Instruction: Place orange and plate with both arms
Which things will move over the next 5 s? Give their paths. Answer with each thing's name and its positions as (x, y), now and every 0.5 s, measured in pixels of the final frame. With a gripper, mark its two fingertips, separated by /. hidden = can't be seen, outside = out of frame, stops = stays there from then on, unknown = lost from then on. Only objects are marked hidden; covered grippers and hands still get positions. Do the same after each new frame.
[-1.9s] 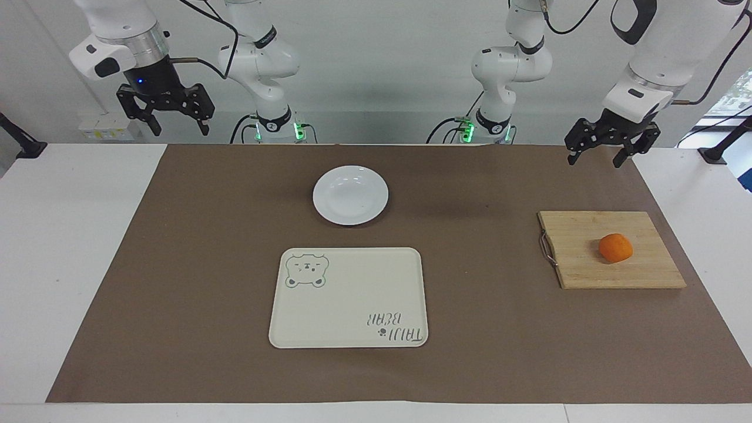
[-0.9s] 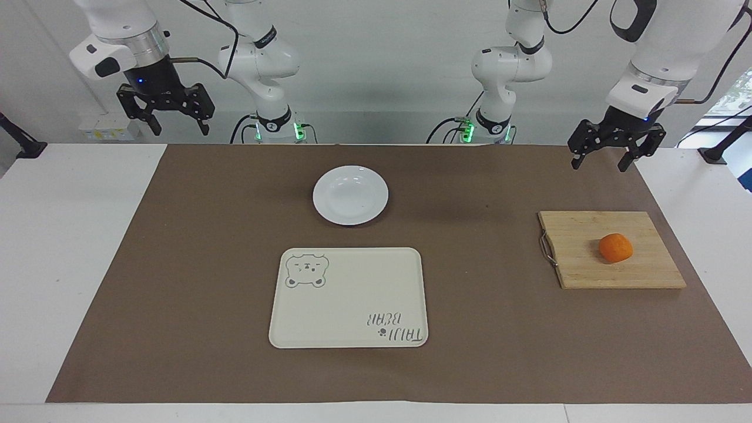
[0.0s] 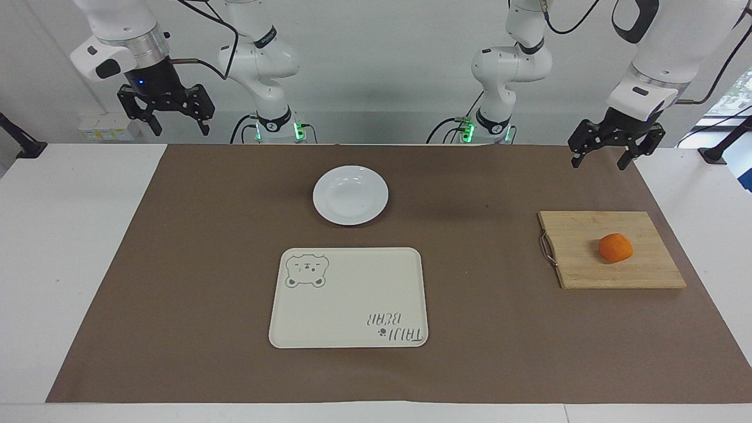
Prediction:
orange: (616, 248) (616, 248) (616, 248) (616, 248) (616, 248) (616, 248) (615, 248) (612, 249) (611, 249) (614, 251) (551, 235)
robot's left gripper: (578, 164)/(621, 165) (577, 163)/(619, 165) (576, 162)/(618, 163) (587, 163)/(628, 164) (612, 196)/(650, 193) (610, 229)/(640, 222) (605, 251)/(632, 242) (596, 250)/(622, 241) (597, 251)/(619, 244) (601, 251)/(624, 245) (546, 234)/(572, 230)

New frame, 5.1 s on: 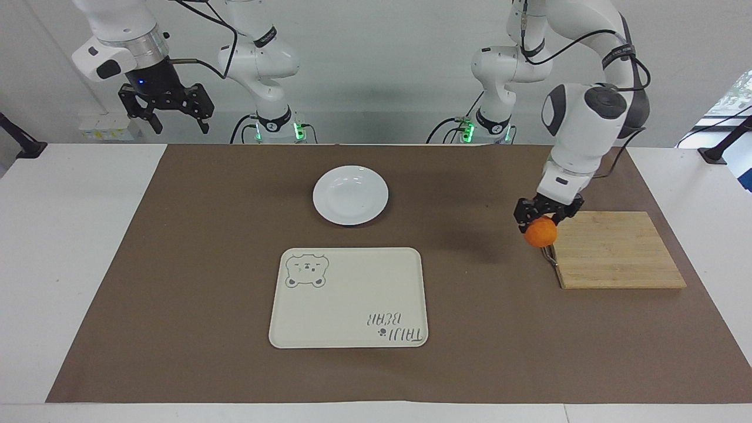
orange: (541, 233) (459, 214) (412, 209) (365, 201) (357, 196) (350, 189) (352, 186) (348, 182) (341, 181) stops
robot's left gripper: (533, 232)/(560, 228) (444, 211)/(471, 210) (393, 206)/(420, 210) (354, 199)/(379, 205) (338, 186)/(361, 192) (337, 185)/(360, 191) (339, 186)/(362, 191) (335, 184)/(364, 191) (371, 197)/(403, 204) (468, 205)/(503, 214) (530, 190)/(569, 195)
robot's right gripper: (161, 130)/(204, 130) (165, 131)/(208, 131) (166, 133)/(209, 130) (176, 138)/(217, 134) (207, 164)/(243, 158) (233, 180)/(264, 173) (252, 189)/(281, 182) (267, 194)/(293, 186) (281, 198)/(307, 190) (296, 199)/(320, 191) (303, 192)/(326, 185)

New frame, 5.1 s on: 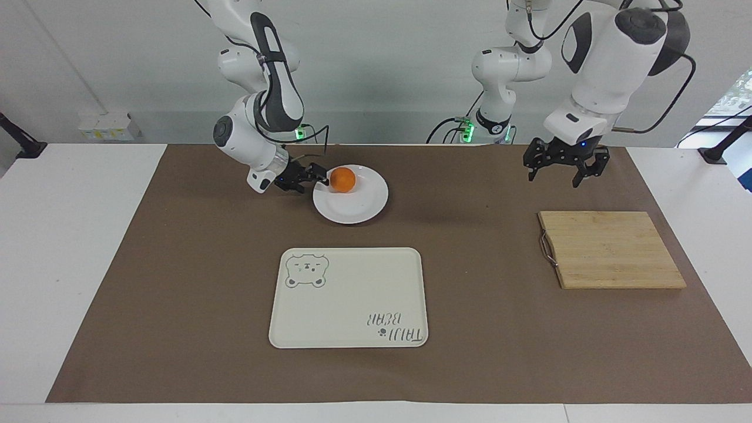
orange: (342, 180) (342, 180) (341, 180) (342, 182) (372, 184) (362, 211) (378, 211) (354, 245) (341, 284) (352, 295) (356, 294)
white plate: (350, 195) (350, 195) (350, 195) (354, 195) (360, 199) (355, 200) (358, 208) (344, 233) (336, 271) (348, 281) (351, 280)
robot's left gripper: (533, 182)/(573, 187) (546, 167)/(589, 171) (551, 169)/(594, 172) (564, 168)/(606, 170) (585, 150)/(630, 154) (592, 150)/(637, 154) (593, 149)/(636, 151) (590, 148)/(633, 150) (592, 148)/(635, 150) (590, 150)/(633, 152) (591, 156)/(634, 159)
robot's right gripper: (303, 191)/(326, 184) (306, 188)/(328, 182) (317, 188)/(326, 185) (321, 189)/(325, 188) (328, 191)/(330, 191) (322, 193)/(323, 192) (324, 201)/(325, 200) (306, 222)/(307, 221) (299, 260)/(300, 259) (314, 268)/(314, 268) (317, 268)/(318, 267)

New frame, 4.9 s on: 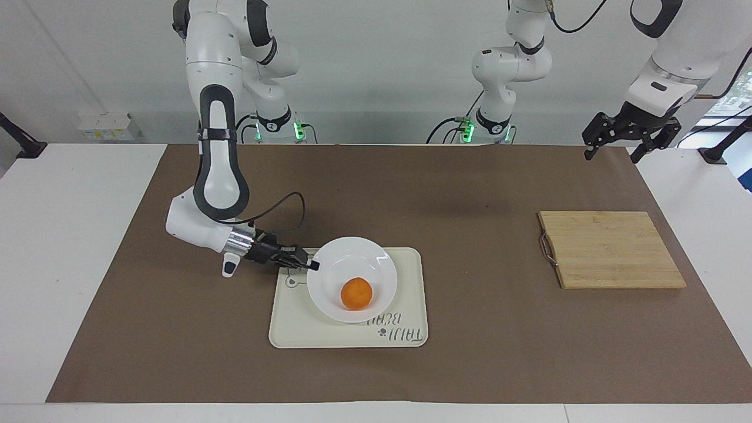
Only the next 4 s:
robot's right gripper: (316, 268)/(317, 267) (318, 268)/(319, 268) (308, 271)/(318, 267) (277, 265)/(301, 257) (228, 245)/(262, 242) (211, 204)/(245, 209) (177, 168)/(213, 172) (155, 137)/(196, 141) (158, 135)/(201, 138)

